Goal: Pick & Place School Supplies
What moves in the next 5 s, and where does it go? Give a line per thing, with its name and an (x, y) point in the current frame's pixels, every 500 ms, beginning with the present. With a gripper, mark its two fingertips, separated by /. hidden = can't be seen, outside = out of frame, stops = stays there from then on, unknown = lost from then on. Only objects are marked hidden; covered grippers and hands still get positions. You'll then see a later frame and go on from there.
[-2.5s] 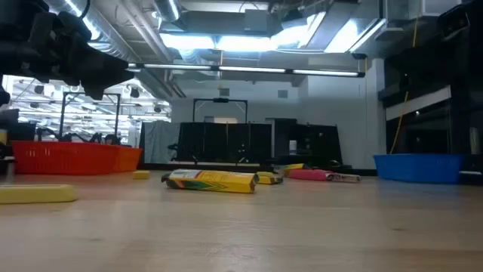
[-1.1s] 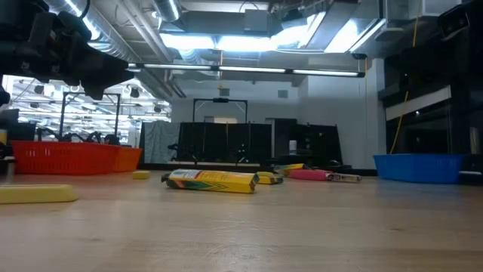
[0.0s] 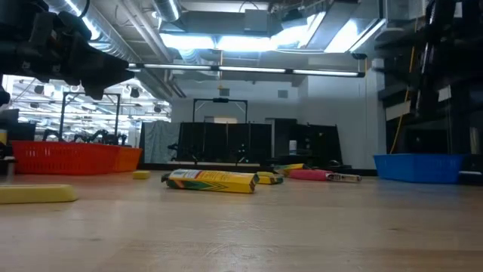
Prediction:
yellow crayon box: (211, 181) (211, 181) (211, 181) (211, 181) (211, 181) (211, 181) (211, 181) (211, 181) (211, 181) (209, 167) (175, 124)
robot's left gripper: (136, 75)/(131, 66) outside outside (85, 39)/(97, 29) (159, 23)/(161, 6) (180, 124)/(164, 121) (210, 154)/(188, 158) (216, 180)/(200, 190) (212, 186)/(204, 190) (217, 169)/(218, 171) (174, 122)/(177, 123)
robot's right gripper: (375, 47)/(373, 67) outside outside outside outside outside outside outside outside outside outside

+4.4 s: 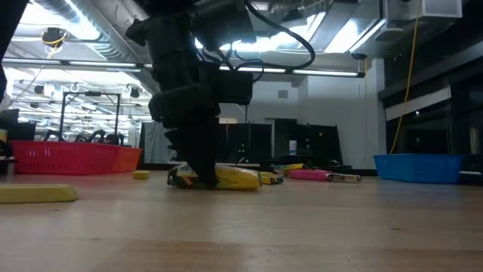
yellow crayon box: (214, 178) (192, 123) (113, 125) (81, 119) hidden hidden hidden hidden hidden hidden hidden
robot's left gripper: (213, 180)/(213, 183) (186, 126)/(188, 128) (105, 129)/(115, 129) (75, 122)/(90, 120) (89, 125)/(102, 122) (81, 129)/(94, 126) (67, 141)/(87, 138) (127, 131)/(144, 123) (216, 106)/(218, 96) (251, 131)/(234, 138) (250, 156)/(235, 164)

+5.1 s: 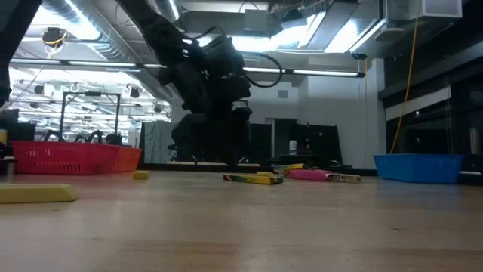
yellow crayon box: (253, 179) (253, 179) (252, 179) (249, 178) (233, 170) (193, 154) (148, 136) (109, 123) (91, 128) (76, 133) hidden
robot's left gripper: (253, 158)/(238, 166) (257, 174)/(241, 180) (253, 180)/(240, 184) (247, 182)/(238, 184) (233, 171)/(231, 171) (191, 156)/(186, 152) (142, 136)/(136, 132) (105, 122)/(107, 119) (71, 131)/(82, 131) (60, 133)/(74, 134) (58, 133)/(74, 134)

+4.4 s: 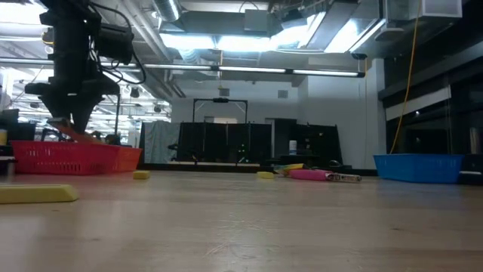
robot's left gripper: (65, 133)/(79, 133) (57, 133)/(72, 134) (60, 134)/(79, 134) (156, 104)/(165, 91) (202, 109)/(200, 107) (197, 101)/(200, 99) (194, 86)/(199, 82) (196, 82)/(201, 78) (169, 63)/(175, 56) (165, 46)/(171, 36) (166, 43)/(172, 32)
robot's right gripper: outside outside outside outside outside outside outside (281, 50)/(287, 63) (249, 108)/(257, 112) (267, 143)/(276, 139) (275, 156)/(283, 150)

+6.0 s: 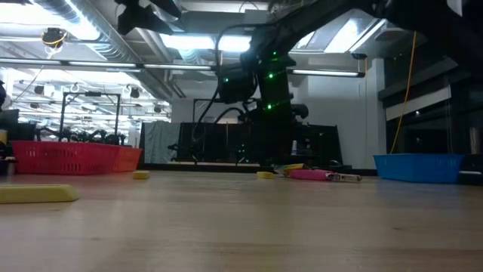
yellow crayon box: (291, 170) (291, 170) (291, 170) (285, 152) (269, 94) (218, 22) (168, 6) (171, 5) hidden hidden hidden
robot's left gripper: (173, 34)/(181, 18) (176, 31)/(184, 13) (176, 30)/(183, 12) (176, 31)/(183, 13) (173, 35)/(181, 22) (194, 21)/(201, 3) outside outside outside outside outside
robot's right gripper: (281, 166)/(289, 155) (288, 178)/(295, 166) (288, 175)/(294, 164) (290, 169)/(291, 168) (264, 97)/(266, 97) outside outside outside outside stops

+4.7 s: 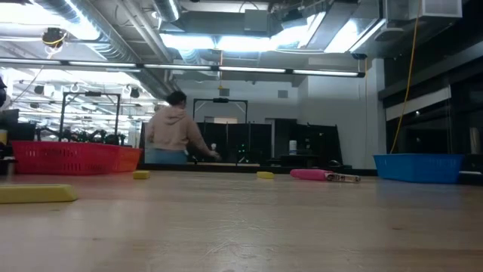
yellow crayon box: hidden hidden (166, 24) (128, 80) (99, 125) (93, 127) hidden hidden hidden hidden hidden
robot's left gripper: outside outside (194, 11)/(194, 8) (120, 80)/(123, 79) (106, 138)/(109, 137) (94, 135)/(100, 133) (135, 103)/(144, 94) (131, 134)/(145, 125) (135, 98)/(150, 94) (121, 116)/(138, 117) (131, 148)/(154, 151)

